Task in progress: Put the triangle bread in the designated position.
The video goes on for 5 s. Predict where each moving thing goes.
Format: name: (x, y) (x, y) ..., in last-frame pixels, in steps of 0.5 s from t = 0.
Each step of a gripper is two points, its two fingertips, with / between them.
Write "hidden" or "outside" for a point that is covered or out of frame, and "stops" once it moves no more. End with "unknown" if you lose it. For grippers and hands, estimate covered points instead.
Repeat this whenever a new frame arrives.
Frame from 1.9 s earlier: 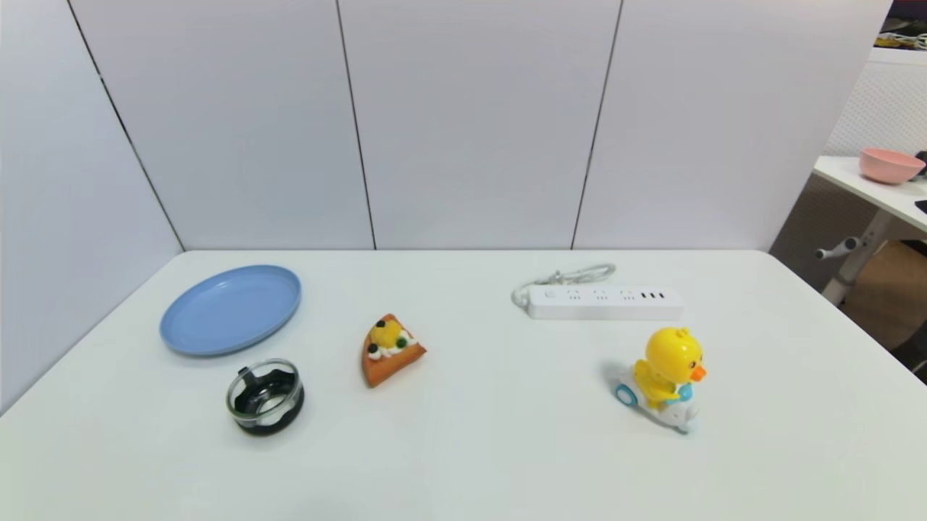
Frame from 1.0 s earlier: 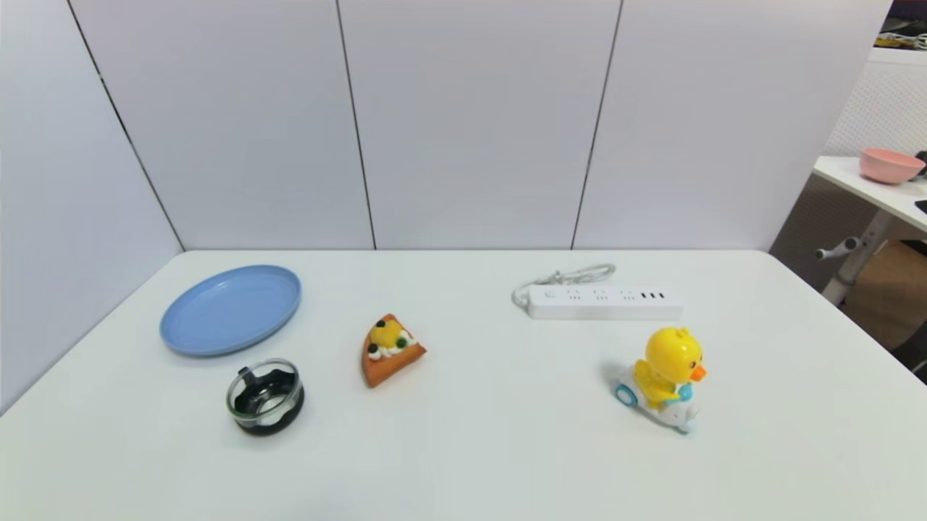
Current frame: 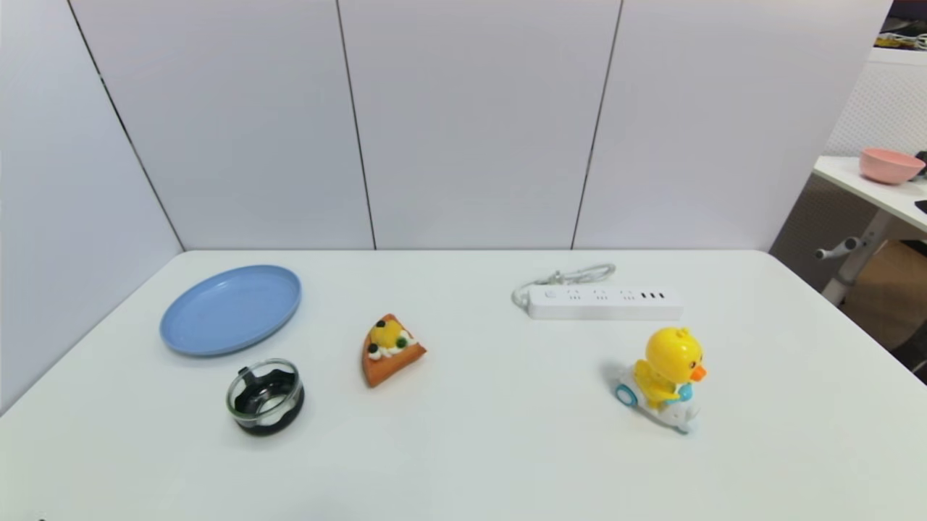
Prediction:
robot's left gripper: outside outside outside outside/(171, 10) (279, 156)/(348, 191) (305, 254)/(362, 293) (330, 308)/(379, 350) (352, 320)/(398, 368) (362, 324)/(410, 367) (369, 331)/(416, 372) (377, 338)/(411, 369)

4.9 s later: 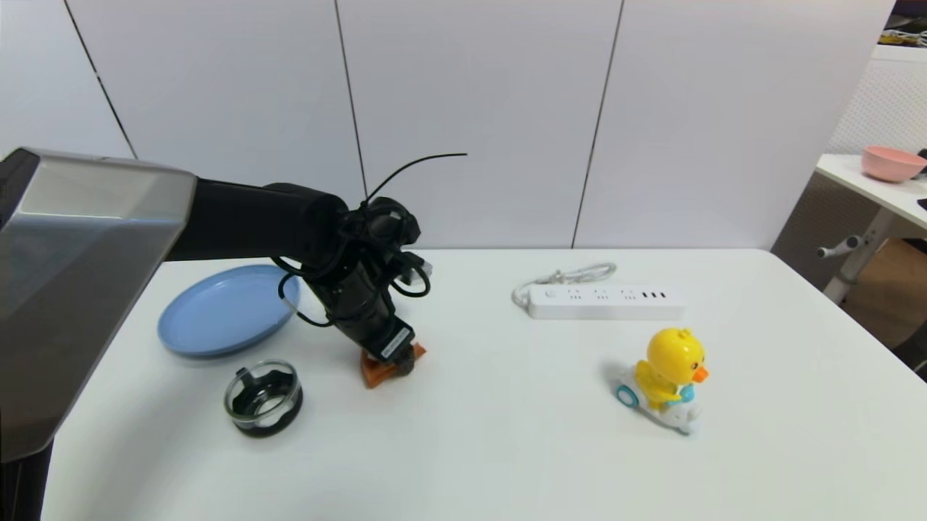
triangle bread with toppings: (390, 350) (385, 344) (362, 271) (285, 224) (209, 178) (244, 210) (262, 216) (269, 217) (271, 221) (271, 236) (271, 237)
robot's left gripper: (374, 336)/(413, 370) (382, 342)/(406, 363) (352, 263)/(381, 279) (205, 157)/(243, 166) (194, 173)/(228, 181) (231, 208)/(259, 217) (253, 212)/(275, 227) (260, 206)/(279, 225) (263, 213)/(282, 231) (263, 233)/(284, 249) (262, 226)/(283, 241)

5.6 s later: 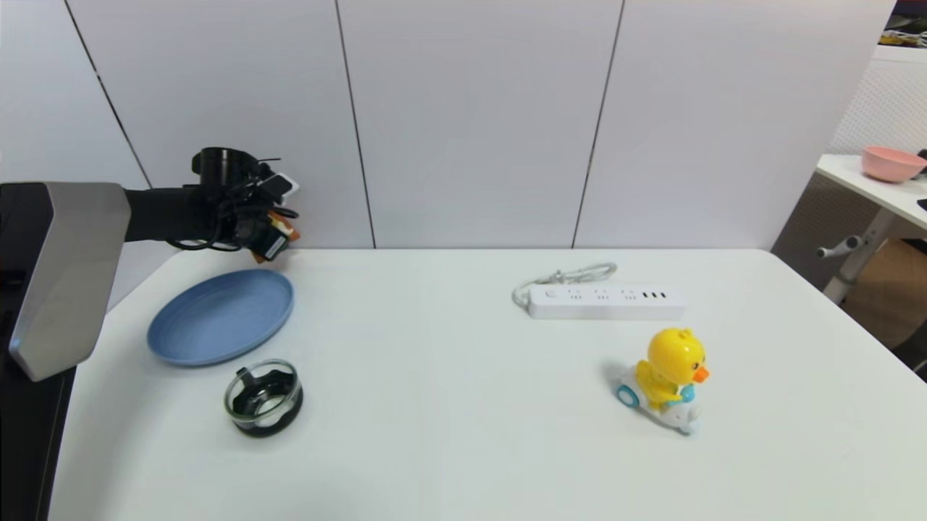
triangle bread with toppings: (271, 234) (263, 241) (252, 245) stops
robot's left gripper: (258, 223)/(286, 244) (252, 218)/(289, 245) (244, 197)/(288, 229) (208, 126)/(267, 167) outside/(97, 24) outside outside outside outside stops

